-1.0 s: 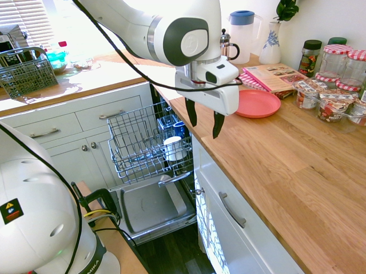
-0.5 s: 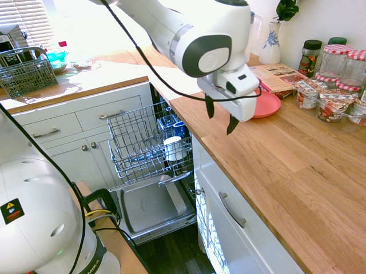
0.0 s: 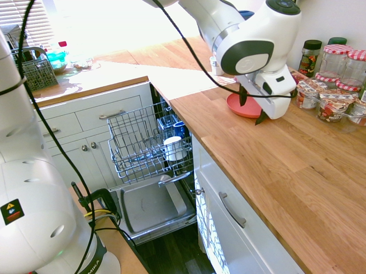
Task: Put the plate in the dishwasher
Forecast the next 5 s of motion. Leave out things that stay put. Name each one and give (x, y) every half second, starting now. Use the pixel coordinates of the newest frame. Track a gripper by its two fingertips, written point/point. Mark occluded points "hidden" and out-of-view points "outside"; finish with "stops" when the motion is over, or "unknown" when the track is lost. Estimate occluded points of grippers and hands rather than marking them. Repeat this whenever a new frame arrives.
red plate: (253, 104) (253, 104) (252, 103) (247, 100) (242, 98) (194, 99) (146, 100) (133, 108) (142, 119) (142, 127) (138, 132)
robot gripper: (241, 106)/(256, 125) (252, 105)/(262, 125) (252, 106)/(260, 119) (254, 105)/(258, 114) (255, 103)/(256, 108) (204, 96)/(204, 99) (154, 89)/(152, 91) (136, 91)/(134, 93) (142, 100)/(140, 102) (141, 104)/(137, 107) (134, 103)/(128, 108)

